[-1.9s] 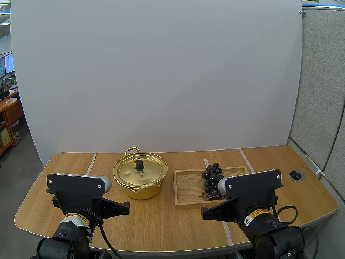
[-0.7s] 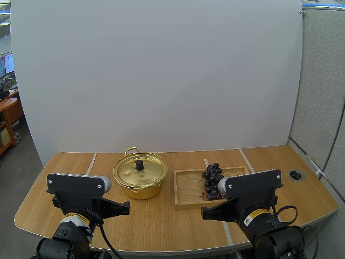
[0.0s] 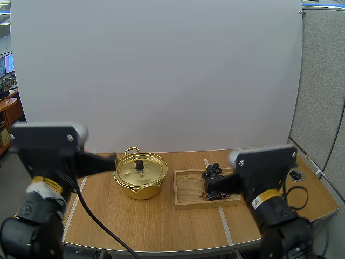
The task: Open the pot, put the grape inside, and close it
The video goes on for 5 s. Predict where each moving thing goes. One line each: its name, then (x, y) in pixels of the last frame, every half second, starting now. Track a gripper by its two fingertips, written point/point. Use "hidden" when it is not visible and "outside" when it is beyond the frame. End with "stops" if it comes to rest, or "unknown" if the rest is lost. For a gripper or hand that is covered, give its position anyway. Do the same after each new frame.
left gripper: (65, 139)/(68, 139) (41, 55)/(46, 54) (20, 9)/(26, 8) (40, 39)/(46, 38) (68, 74)/(73, 74) (91, 104)/(95, 105) (109, 133)/(113, 133) (113, 145)/(123, 144) (115, 154)/(130, 154) (118, 158)/(132, 159) (122, 157)/(136, 161)
right gripper: (243, 163)/(246, 163) (255, 92)/(259, 91) (279, 29)/(284, 29) (271, 54)/(277, 53) (261, 101)/(266, 100) (247, 119)/(251, 119) (237, 136)/(241, 136) (231, 141)/(245, 141) (223, 141)/(253, 142) stops

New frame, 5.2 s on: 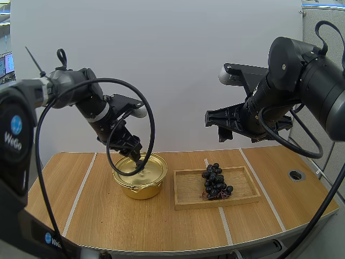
gold pot lid with black knob: (140, 169) (140, 169) (140, 169) (140, 169) (139, 169) (132, 133) (124, 87) hidden hidden hidden hidden
left gripper: (124, 156)/(137, 161) (131, 157)/(147, 161) (132, 163)/(146, 167) (134, 167)/(147, 170) (136, 165)/(144, 167) (129, 127)/(136, 130) (120, 81)/(128, 85) outside outside outside outside
right gripper: (222, 141)/(254, 142) (222, 141)/(254, 142) (222, 141)/(254, 142) (222, 141)/(254, 142) (222, 141)/(254, 142) (222, 141)/(254, 142) (222, 141)/(254, 142) (219, 145)/(250, 145) (215, 149)/(245, 149) (211, 156)/(238, 155) (206, 166)/(231, 164)

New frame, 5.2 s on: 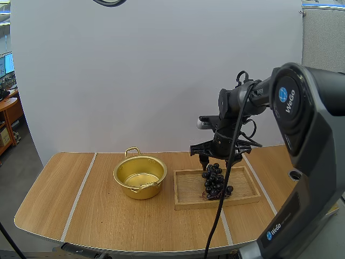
bunch of dark grapes: (215, 182) (215, 182) (215, 183) (216, 183) (217, 183) (213, 174) (199, 156) (177, 141) (154, 149) (146, 157) (142, 169)
right gripper: (204, 169)/(227, 168) (206, 173)/(227, 172) (206, 178)/(226, 176) (205, 183)/(225, 182) (207, 186)/(223, 185) (204, 179)/(219, 178) (189, 161)/(203, 159) (166, 145)/(181, 142) (142, 151)/(157, 148) (135, 159)/(149, 155) (132, 173)/(145, 169)

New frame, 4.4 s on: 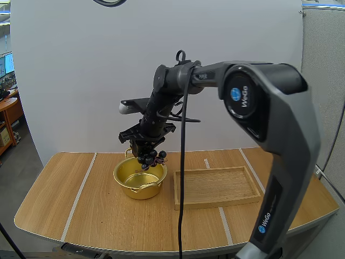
bunch of dark grapes: (147, 154) (143, 166) (140, 174) stops
right gripper: (136, 156)/(150, 153) (132, 170)/(146, 166) (130, 179)/(145, 174) (129, 180)/(147, 175) (127, 182)/(149, 175) (127, 159)/(150, 150) (127, 129)/(150, 120) (161, 105)/(187, 102) (195, 81)/(225, 85) (229, 57)/(263, 67) (244, 73)/(279, 82)

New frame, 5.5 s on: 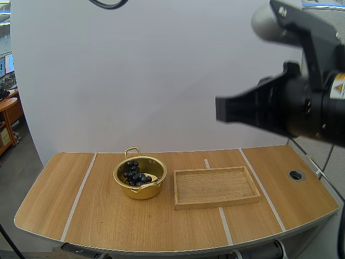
gold pot lid with black knob: hidden (102, 8) (118, 63) (127, 112) (133, 137) (135, 150) (140, 159) (141, 159) (140, 160) stops
left gripper: outside (97, 2)/(106, 4) (113, 59)/(122, 62) (124, 108)/(131, 111) (130, 133)/(137, 135) (133, 146)/(140, 148) (137, 154)/(144, 157) (138, 156)/(145, 159) (136, 155)/(145, 159) (134, 155)/(145, 159) (132, 155)/(145, 160)
right gripper: (260, 89)/(295, 97) (238, 127)/(272, 134) (233, 138)/(266, 145) (233, 139)/(266, 146) (233, 140)/(266, 147) (233, 142)/(266, 148) (232, 142)/(265, 149) stops

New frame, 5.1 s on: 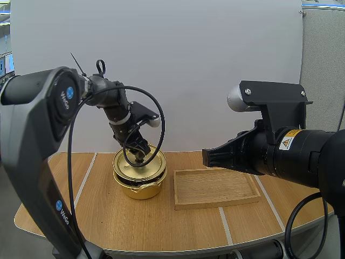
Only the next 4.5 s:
gold pot lid with black knob: (139, 162) (139, 162) (139, 162) (139, 162) (139, 162) (139, 162) (139, 162) (139, 162) (139, 163) (134, 148)
left gripper: (132, 155)/(144, 160) (123, 117)/(137, 121) (116, 100)/(132, 105) (120, 105)/(135, 111) (125, 116)/(139, 123) (129, 136)/(143, 143) (133, 151)/(147, 157) (135, 158)/(145, 161) (136, 160)/(143, 162) (132, 142)/(139, 145)

